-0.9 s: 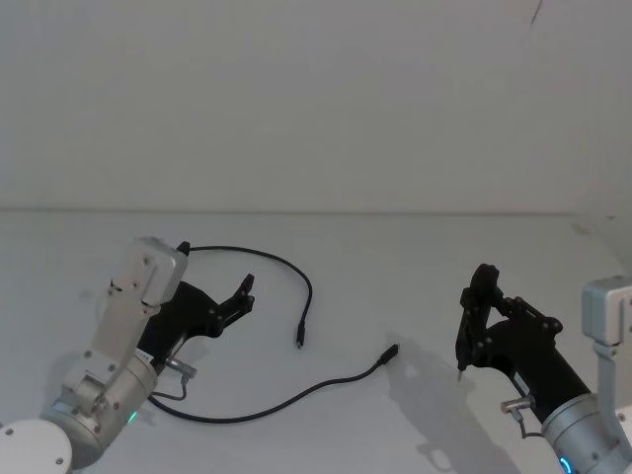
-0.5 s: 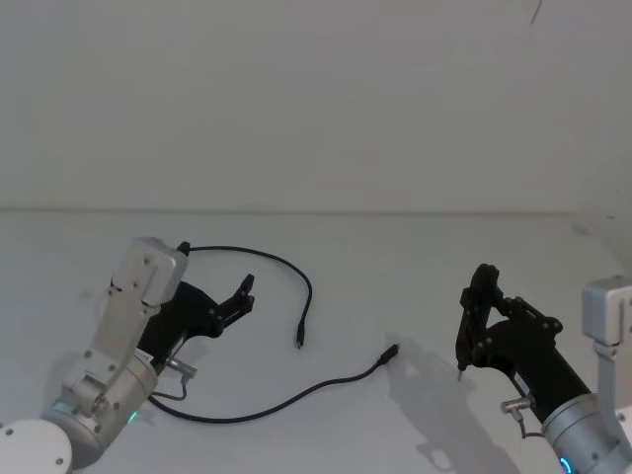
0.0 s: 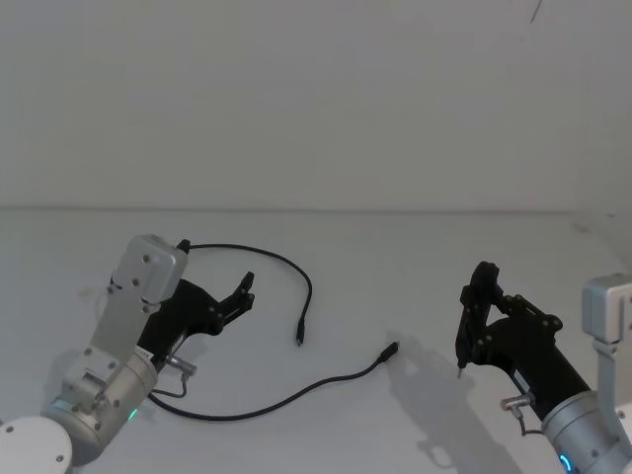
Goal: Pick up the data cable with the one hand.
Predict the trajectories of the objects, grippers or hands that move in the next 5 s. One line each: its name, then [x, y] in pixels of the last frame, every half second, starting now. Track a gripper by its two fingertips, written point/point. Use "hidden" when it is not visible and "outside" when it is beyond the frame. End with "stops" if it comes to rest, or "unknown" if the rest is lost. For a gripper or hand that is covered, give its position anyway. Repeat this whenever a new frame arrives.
robot's left gripper: [190, 241]/[252, 275] [190, 241]/[252, 275] [190, 241]/[252, 275] [201, 244]/[261, 282] [236, 260]/[288, 307] [276, 293]/[315, 350] [299, 331]/[332, 386] [307, 346]/[345, 395] [311, 357]/[347, 398] [320, 369]/[340, 391] [325, 379]/[328, 382]

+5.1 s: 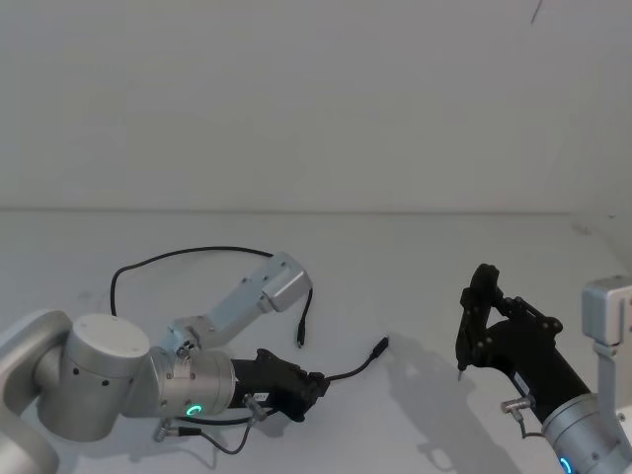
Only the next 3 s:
black data cable: [238, 336] [243, 327] [248, 318] [254, 307] stops
black test pen: [474, 316] [482, 273] [490, 233] [495, 212] [500, 197] [490, 195] [483, 198]
robot's left gripper: [326, 379]/[328, 382] [331, 366]/[334, 369] [347, 333]/[350, 337] [358, 315]/[360, 319] [361, 310]/[363, 314] stops
robot's right gripper: [469, 288]/[488, 284] [478, 251]/[498, 245] [488, 203]/[508, 197] [494, 187]/[515, 181] [499, 172]/[520, 167] [488, 171]/[508, 165] [480, 171]/[499, 165]

